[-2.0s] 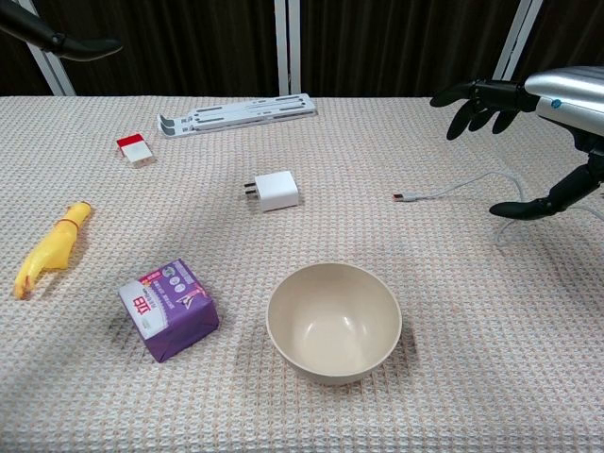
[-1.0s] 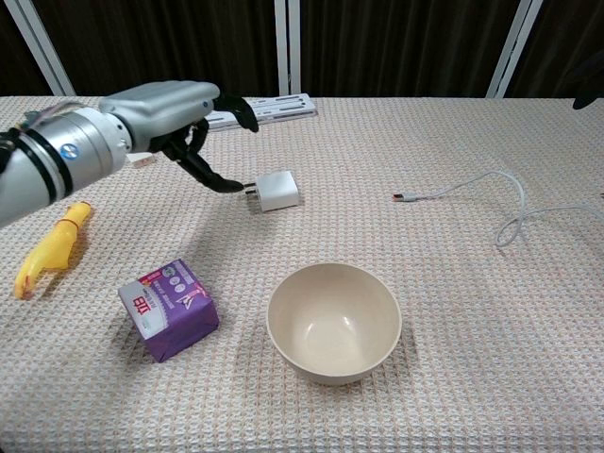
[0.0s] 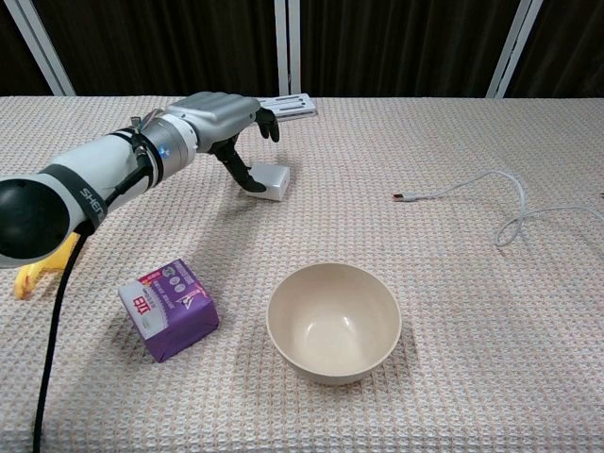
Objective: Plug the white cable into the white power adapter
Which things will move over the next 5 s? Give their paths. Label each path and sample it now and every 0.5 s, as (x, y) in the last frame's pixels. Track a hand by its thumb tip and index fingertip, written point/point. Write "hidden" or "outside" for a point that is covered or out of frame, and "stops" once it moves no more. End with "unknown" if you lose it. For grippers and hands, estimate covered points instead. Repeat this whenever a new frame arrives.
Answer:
white power adapter: (267, 181) (267, 181) (268, 180) (270, 178) (235, 159) (202, 156) (205, 165) (205, 170) (204, 172) (204, 172) (206, 163)
left robot hand: (265, 189)/(277, 141) (258, 196)/(271, 163) (264, 193)/(273, 164) (269, 191)/(272, 162) (236, 174)/(238, 142) (203, 172)/(206, 137) (205, 180)/(208, 146) (205, 185)/(208, 151) (204, 187)/(208, 153) (204, 187)/(208, 153) (206, 177)/(209, 144)
right robot hand: outside outside outside outside (537, 152)/(503, 96) (447, 161)/(430, 138) (423, 189)/(413, 173) (409, 201)/(404, 190) (406, 200)/(404, 192) (406, 195)/(405, 188) (402, 168)/(401, 159)

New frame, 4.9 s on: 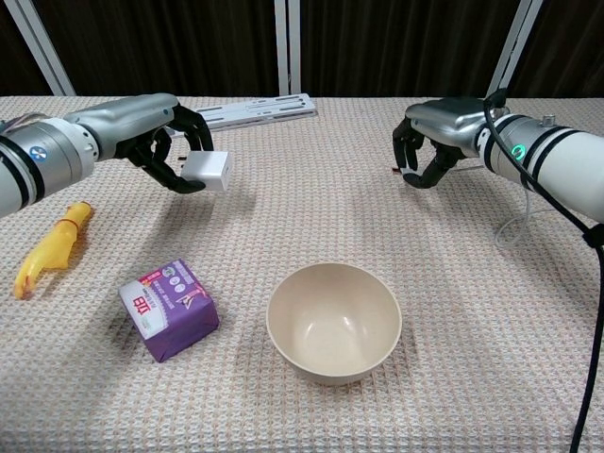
white power adapter: (206, 171) (205, 131) (216, 119) (233, 109) (239, 107) (238, 109) (240, 109) (241, 110) (239, 112) (239, 117) (236, 119)
white USB cable: (513, 198) (510, 185) (490, 181) (459, 187) (442, 190) (432, 191) (428, 191) (425, 192) (422, 192) stops
left robot hand: (206, 185)/(210, 152) (205, 146)/(208, 112) (217, 132)/(217, 101) (234, 122)/(230, 91) (241, 119)/(235, 88) (240, 122)/(234, 90) (242, 121)/(236, 89) (244, 123)/(238, 90) (243, 126)/(237, 92) (242, 131)/(233, 97) (240, 132)/(230, 100)
right robot hand: (404, 176)/(403, 168) (394, 132)/(393, 122) (367, 117)/(366, 106) (318, 115)/(318, 104) (294, 114)/(295, 103) (282, 112)/(282, 101) (278, 115)/(278, 104) (276, 117)/(276, 105) (273, 118)/(273, 106) (269, 120)/(267, 107) (271, 123)/(269, 108)

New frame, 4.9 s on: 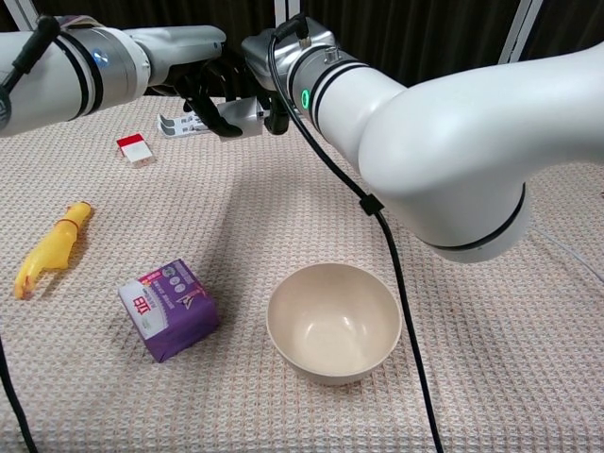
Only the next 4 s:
white power adapter: (238, 119) (231, 117) (235, 119) (237, 119) (230, 121) (227, 143) (220, 171) (217, 185) (217, 185)
white USB cable: (418, 193) (417, 193) (418, 194) (419, 194) (417, 195) (412, 201) (414, 213) stops
left robot hand: (242, 132)/(231, 100) (236, 130)/(225, 98) (240, 133)/(230, 100) (242, 133)/(232, 100) (235, 135)/(233, 101) (234, 156)/(237, 123) (223, 184)/(229, 153) (90, 132)/(97, 80) outside
right robot hand: (267, 123)/(266, 109) (286, 126)/(280, 105) (281, 122)/(280, 108) (280, 121)/(281, 110) (302, 143)/(280, 88) (309, 170)/(265, 79) (385, 134)/(363, 19) (565, 107)/(557, 0) outside

